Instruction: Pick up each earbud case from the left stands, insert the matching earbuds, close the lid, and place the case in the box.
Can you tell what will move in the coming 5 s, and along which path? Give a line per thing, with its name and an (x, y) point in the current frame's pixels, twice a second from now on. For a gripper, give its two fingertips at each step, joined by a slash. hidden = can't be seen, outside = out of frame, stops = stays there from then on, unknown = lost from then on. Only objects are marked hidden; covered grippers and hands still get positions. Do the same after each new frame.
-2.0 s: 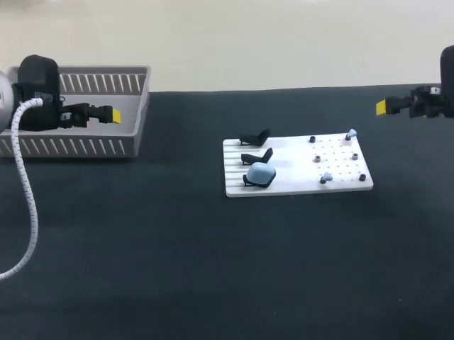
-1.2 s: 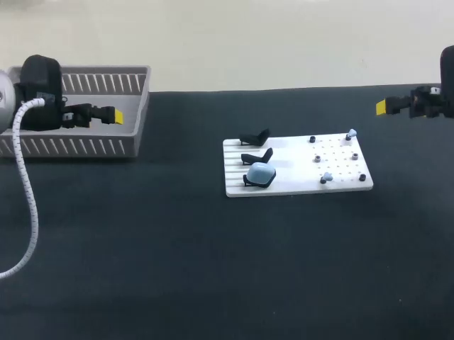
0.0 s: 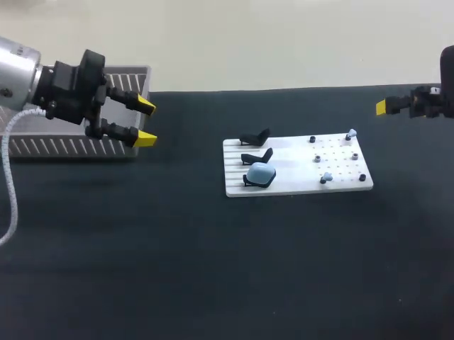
light blue earbud case: (260, 174) (260, 174) (260, 174) (260, 174) (260, 174) (260, 174) (260, 174) (260, 174) (261, 174) (261, 174) (256, 161)
robot's left gripper: (152, 112)/(153, 142) (168, 124)/(161, 153) (196, 138)/(190, 169) (221, 158)/(216, 187) (238, 164)/(233, 191) (244, 165)/(241, 189) (248, 170)/(246, 185) (252, 168)/(250, 182) (256, 169)/(253, 183) (260, 173)/(257, 184) (263, 164)/(260, 174)

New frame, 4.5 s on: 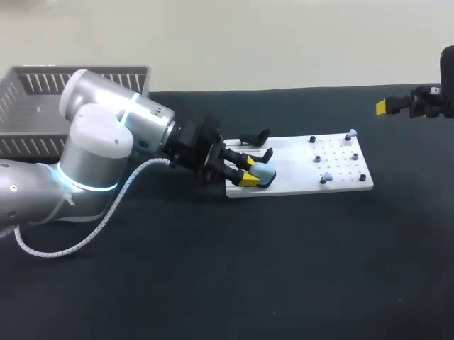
light blue earbud case: (261, 174) (256, 161) (251, 148) stops
robot's left gripper: (260, 173)/(257, 184) (263, 164)/(260, 174) (250, 143)/(248, 155) (251, 150)/(249, 161) stops
robot's right gripper: (379, 111)/(410, 114) (379, 111)/(410, 114) (379, 111)/(410, 114) (379, 111)/(410, 114) (363, 122)/(393, 119) (324, 159)/(351, 148) (281, 169)/(309, 158) (254, 160)/(284, 154) (247, 157)/(277, 154) (249, 149)/(279, 148) (258, 134)/(288, 125)

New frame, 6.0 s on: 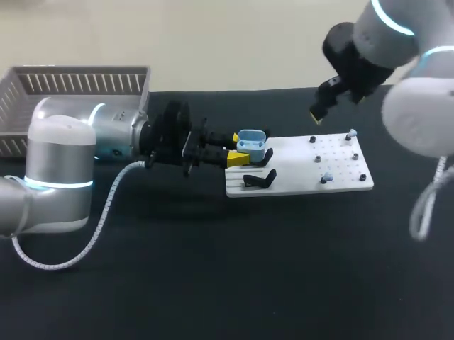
light blue earbud: (351, 134) (351, 134) (351, 134) (351, 134) (352, 134) (352, 134) hidden hidden hidden hidden (314, 138)
robot's right gripper: (319, 119)/(355, 101) (323, 130)/(358, 113) (336, 138)/(359, 127) (344, 139)/(360, 131) (347, 139)/(361, 132) (347, 141)/(361, 134) (349, 139)/(360, 134) (350, 136)/(356, 133) (344, 137)/(351, 134) (335, 140)/(344, 138) (315, 143)/(324, 143)

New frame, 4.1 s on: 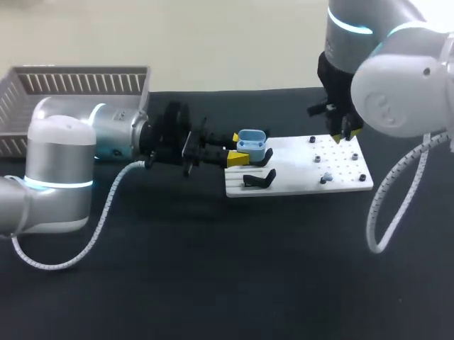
light blue earbud: hidden hidden (313, 138) (303, 138) (293, 137) hidden hidden hidden hidden (255, 144) (256, 144)
robot's right gripper: (339, 140)/(347, 138) (336, 140)/(345, 139) (308, 142)/(317, 142) (295, 142)/(304, 145) (291, 141)/(300, 144) (271, 139)/(278, 144) (252, 137)/(260, 142) (250, 137)/(257, 141) (252, 139)/(259, 142) (253, 138)/(260, 142) (240, 132)/(263, 144)

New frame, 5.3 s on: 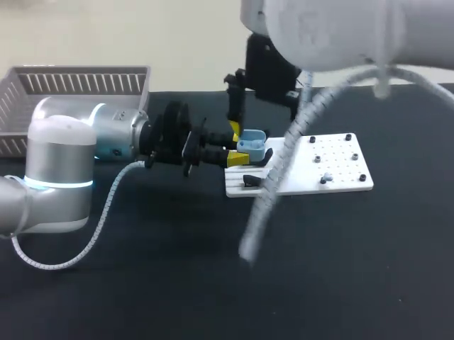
light blue earbud: (327, 177) (327, 177) (327, 177) (327, 177) (327, 177) (327, 177) (327, 177) (328, 177) (328, 176) (315, 156) (303, 135)
robot's right gripper: (242, 136)/(285, 150) (283, 139)/(317, 150) (320, 147)/(352, 158) (328, 166)/(353, 173) (327, 174)/(346, 180) (325, 176)/(340, 181) (325, 175)/(339, 180) (324, 177)/(335, 182) (325, 176)/(332, 179) (323, 161)/(331, 164) (305, 134)/(314, 135)

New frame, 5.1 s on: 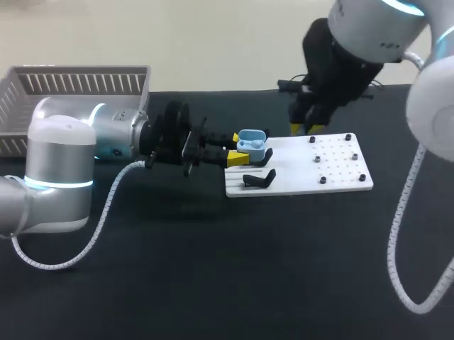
light blue earbud: (301, 131) (277, 134) (252, 137) (247, 139) (247, 140) (247, 140) (247, 141) stops
robot's right gripper: (297, 130)/(306, 131) (257, 131)/(267, 130) (243, 137)/(252, 136) (240, 141)/(248, 139) (243, 138)/(252, 136) (242, 138)/(250, 137) (242, 140)/(251, 138) (242, 141)/(251, 139) (243, 142)/(252, 141) (229, 135)/(265, 132) (252, 96)/(296, 106)

